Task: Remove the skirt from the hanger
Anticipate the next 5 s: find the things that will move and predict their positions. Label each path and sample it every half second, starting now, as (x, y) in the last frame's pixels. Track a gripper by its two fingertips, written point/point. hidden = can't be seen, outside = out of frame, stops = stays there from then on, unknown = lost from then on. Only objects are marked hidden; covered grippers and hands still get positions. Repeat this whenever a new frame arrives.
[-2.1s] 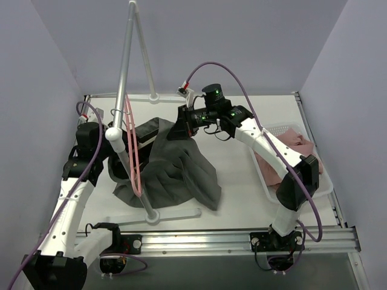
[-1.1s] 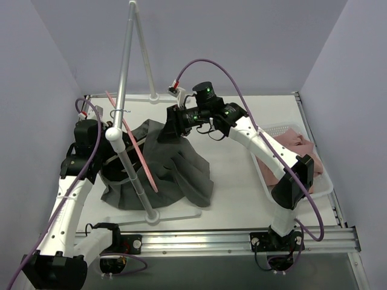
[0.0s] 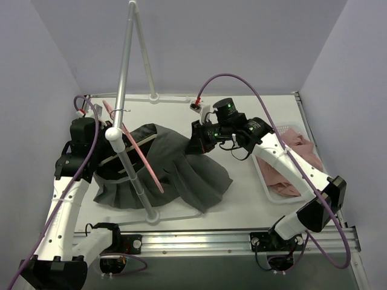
grey pleated skirt: (162, 171) (172, 158) (168, 173) (157, 173) (157, 162) (192, 111) (255, 112) (293, 111) (304, 106) (302, 132) (289, 158)
beige hanger: (129, 155) (141, 145) (142, 149) (141, 151) (141, 154) (140, 159) (140, 164) (142, 167) (142, 170) stops
robot's left gripper: (131, 139)/(132, 138) (135, 134)/(137, 133) (133, 133)/(134, 132) (134, 135)/(135, 134) (134, 140)/(135, 139) (134, 143)/(135, 142) (135, 147)/(136, 145) (137, 152)/(139, 150) (138, 154)/(139, 153) stops
robot's right gripper: (186, 151)/(186, 151) (206, 137)/(206, 137) (192, 162)/(192, 162) (166, 151)/(166, 151) (160, 129)/(160, 129) (198, 82)/(198, 82) (278, 50)/(278, 50) (321, 48)/(321, 48) (342, 48)/(342, 48) (326, 89)/(326, 89) (302, 135)/(302, 135)

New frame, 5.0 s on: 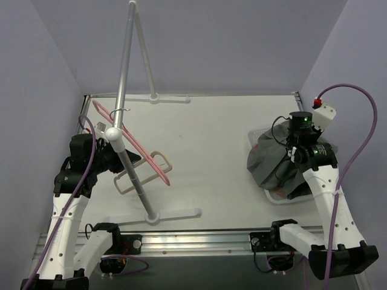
grey pleated skirt: (288, 160) (287, 162) (296, 160) (286, 165) (288, 164) (287, 162) stops
beige hanger: (143, 173) (143, 173) (143, 173) (143, 175) (143, 176) (140, 177) (134, 173) (131, 173) (133, 172) (142, 166) (156, 144)
pink hanger: (131, 143) (135, 146) (132, 144) (132, 148) (133, 150) (133, 154) (132, 152) (132, 153) (133, 152) (132, 149) (131, 146)
robot's left gripper: (139, 157)/(140, 156) (139, 158)/(140, 157) (139, 158)/(141, 156) (140, 160)/(141, 158) (139, 160)/(141, 159) (137, 162)/(138, 161) (128, 156)/(130, 155) (126, 157)/(128, 156) (126, 155)/(128, 155) (116, 160)/(135, 150) (109, 167)/(128, 155)
robot's right gripper: (302, 136)/(302, 136) (310, 147)/(310, 147) (329, 146)/(329, 146) (281, 150)/(281, 150) (280, 164)/(285, 165) (274, 136)/(297, 142) (220, 123)/(242, 121) (167, 150)/(178, 140) (156, 168)/(157, 166) (160, 163)/(160, 163) (175, 133)/(175, 133)

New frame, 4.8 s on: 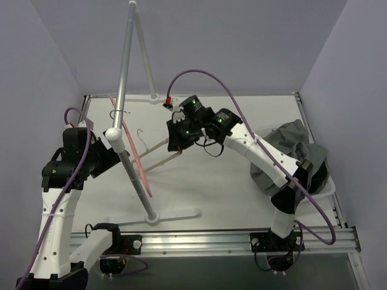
beige hanger: (155, 156) (159, 118) (152, 112) (142, 116) (142, 106) (147, 105) (152, 111) (147, 118) (125, 115) (148, 116) (130, 119)
pink hanger: (131, 146) (131, 145) (132, 146) (132, 145) (133, 145) (135, 143) (138, 142) (142, 142) (138, 143) (140, 143) (134, 141)
robot's left gripper: (109, 165)/(128, 153) (111, 175)/(130, 162) (114, 175)/(132, 163) (114, 176)/(132, 165) (115, 177)/(133, 166) (116, 178)/(134, 166) (116, 178)/(134, 166) (117, 179)/(135, 167) (117, 180)/(135, 168) (116, 187)/(133, 176) (128, 210)/(140, 204)
robot's right gripper: (169, 149)/(169, 149) (178, 99)/(178, 99) (155, 103)/(155, 103) (145, 109)/(145, 109) (153, 92)/(153, 92) (161, 91)/(161, 91) (171, 99)/(171, 99) (180, 113)/(180, 113) (179, 132)/(197, 122) (210, 144)/(235, 140) (235, 185)/(248, 181)

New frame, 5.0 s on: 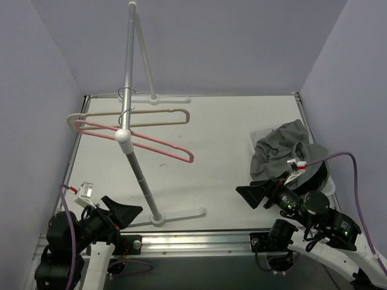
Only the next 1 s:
beige hanger: (128, 119) (144, 115) (140, 112)
pink hanger: (133, 141) (140, 141) (138, 133)
white and silver clothes rack: (142, 121) (143, 119) (148, 109)
robot's left gripper: (129, 211)/(141, 206) (145, 215)/(150, 214) (154, 185)/(150, 185)
robot's right gripper: (236, 186)/(248, 182) (220, 199)/(229, 194) (215, 198)/(224, 192)

